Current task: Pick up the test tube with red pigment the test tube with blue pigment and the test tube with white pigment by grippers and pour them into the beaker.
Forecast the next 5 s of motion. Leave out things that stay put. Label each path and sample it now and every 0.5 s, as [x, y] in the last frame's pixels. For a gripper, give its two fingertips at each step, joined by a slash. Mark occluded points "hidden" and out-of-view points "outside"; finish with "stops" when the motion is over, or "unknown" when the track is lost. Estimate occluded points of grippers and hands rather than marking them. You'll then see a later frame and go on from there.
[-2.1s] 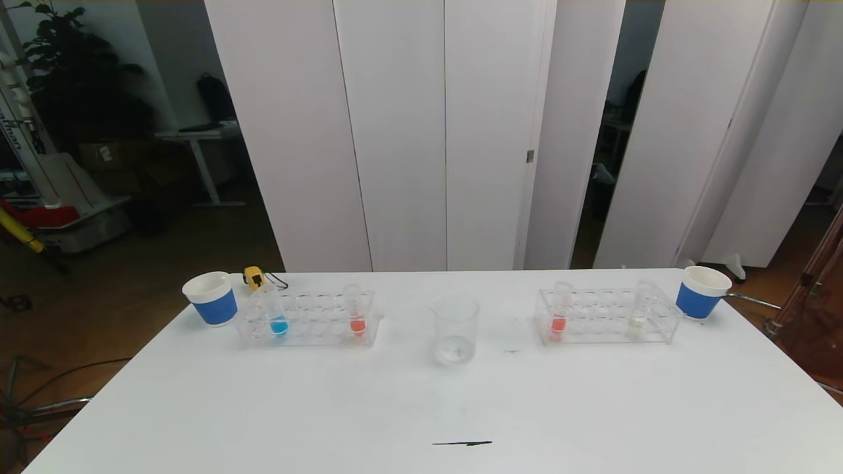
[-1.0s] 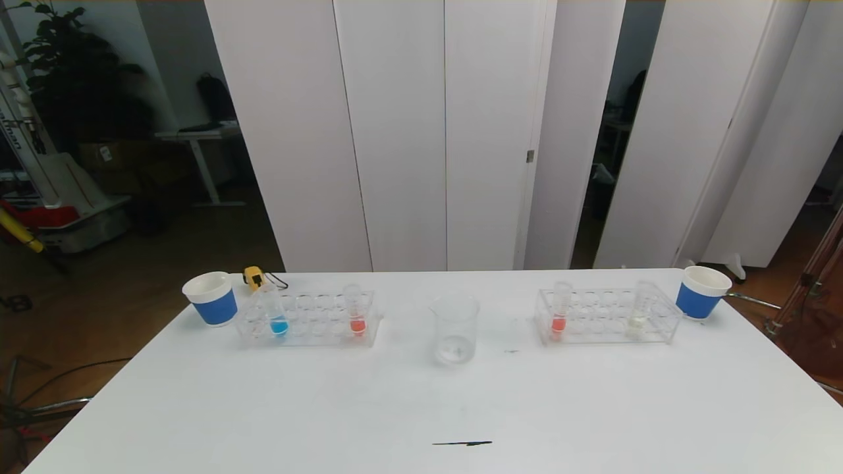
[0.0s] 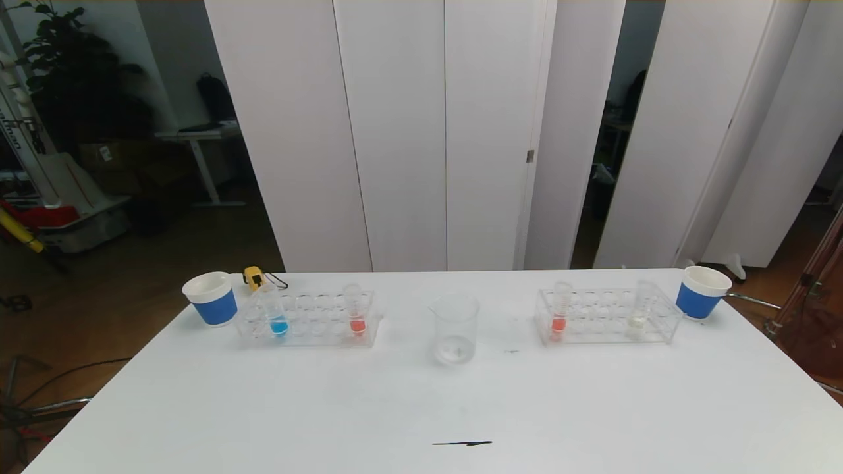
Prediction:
robot's right gripper: outside outside outside outside outside [742, 248]/[826, 244] [656, 304]/[723, 296] [616, 325]/[680, 316] [585, 319]/[643, 310] [568, 309]/[625, 302] [555, 305]/[611, 300]

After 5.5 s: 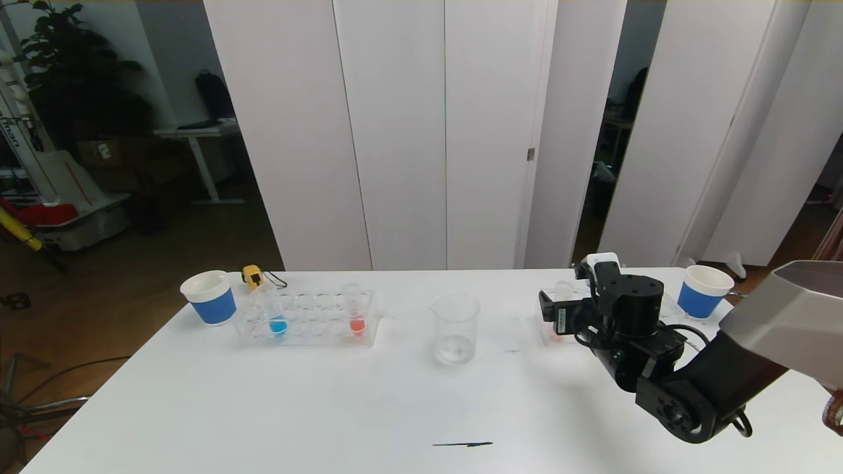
test tube with red liquid: [560, 311] [560, 311] [560, 311] [560, 311] [560, 311] [560, 311] [560, 311] [561, 304] [563, 289] [566, 274] [562, 233]
robot's right gripper: [545, 297]/[599, 293] [542, 293]/[594, 289] [537, 297]/[588, 292] [536, 300]/[589, 295] [533, 299]/[586, 293] [542, 294]/[574, 291] [547, 295]/[564, 293] [548, 293]/[564, 292] [549, 283]/[565, 282] [553, 262]/[570, 261] [553, 224]/[571, 223]

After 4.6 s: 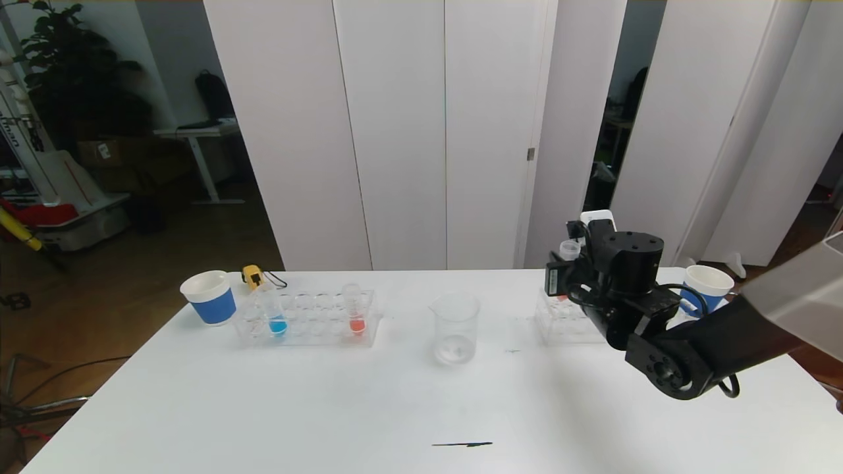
test tube with red liquid: [566, 271] [560, 223] [533, 204] [517, 207] [503, 212] [488, 218] [485, 227] [482, 236] [479, 244] stops
robot's right gripper: [555, 257]/[572, 256] [549, 212]/[566, 211] [521, 190]/[535, 188] [492, 192]/[503, 187] [477, 206]/[486, 196] [469, 216]/[478, 202] [469, 240]/[475, 222] [472, 246]/[475, 227] [467, 251]/[468, 233] stops

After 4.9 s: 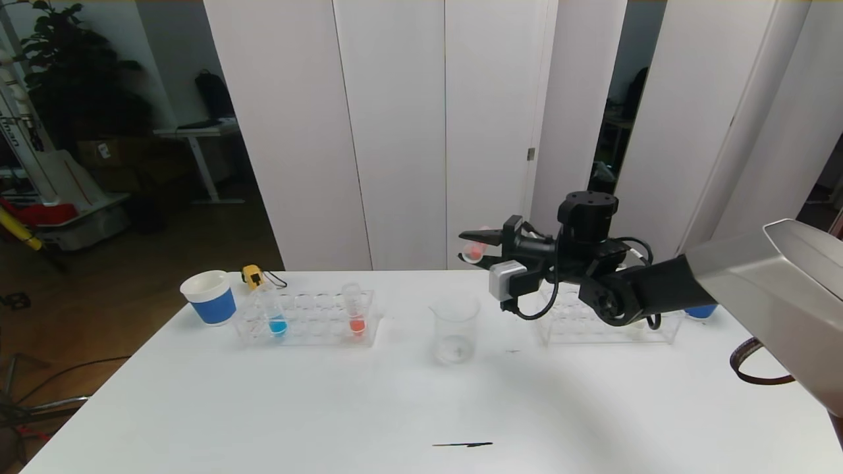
test tube with red liquid: [476, 246] [480, 245] [482, 244] [480, 241] [477, 237] [473, 234] [469, 232] [467, 229] [467, 225] [467, 221] [467, 215]
robot's right gripper: [465, 254]/[466, 237] [470, 253]/[469, 237] [471, 252]/[470, 237] [469, 250]/[468, 234] [466, 246]/[465, 231] [460, 244]/[459, 228] [457, 244]/[456, 228] [456, 236]/[454, 220] [453, 234]/[452, 218] [455, 232]/[454, 216] [448, 220]/[448, 203]

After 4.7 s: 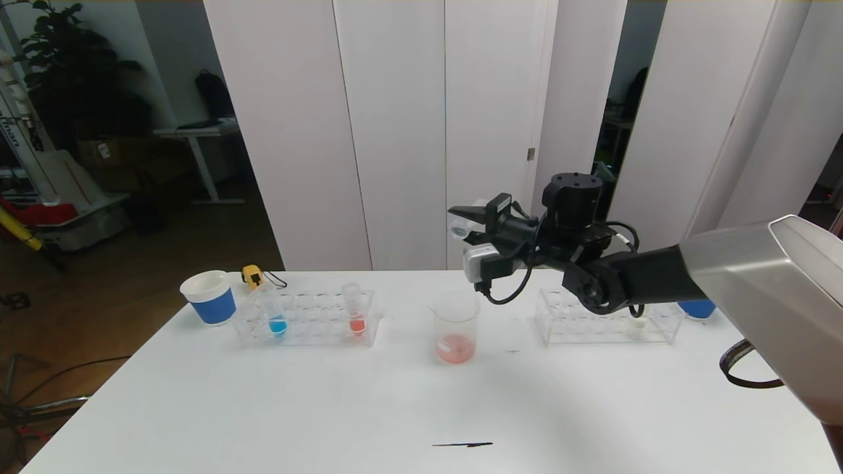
test tube with red liquid: [468, 220] [466, 212] [481, 198] [499, 202] [518, 214] [566, 200] [665, 171] [718, 181] [747, 201] [734, 234] [721, 267]
robot's right gripper: [456, 229]/[455, 213] [450, 220]/[451, 202] [463, 193]/[472, 176] [484, 177]/[499, 167] [507, 201]/[523, 197] [548, 187]/[566, 184] [649, 157]/[670, 156] [739, 152]/[761, 153] [734, 193]/[755, 195] [725, 235]/[745, 238] [715, 255]/[733, 258]

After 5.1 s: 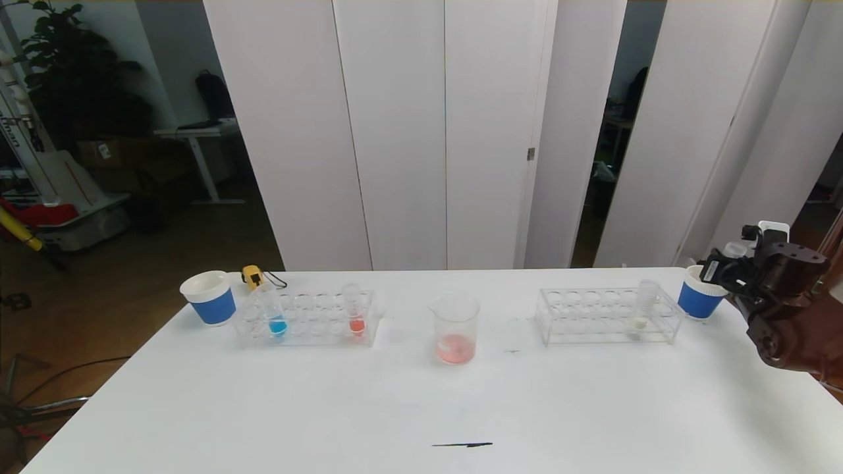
test tube with red liquid: [719, 271] [710, 290] stops
robot's right gripper: [715, 256]/[733, 259] [695, 255]/[752, 265] [705, 244]/[765, 254] [729, 219]/[796, 227] [736, 226]/[807, 232] [765, 266]/outside outside outside outside outside outside

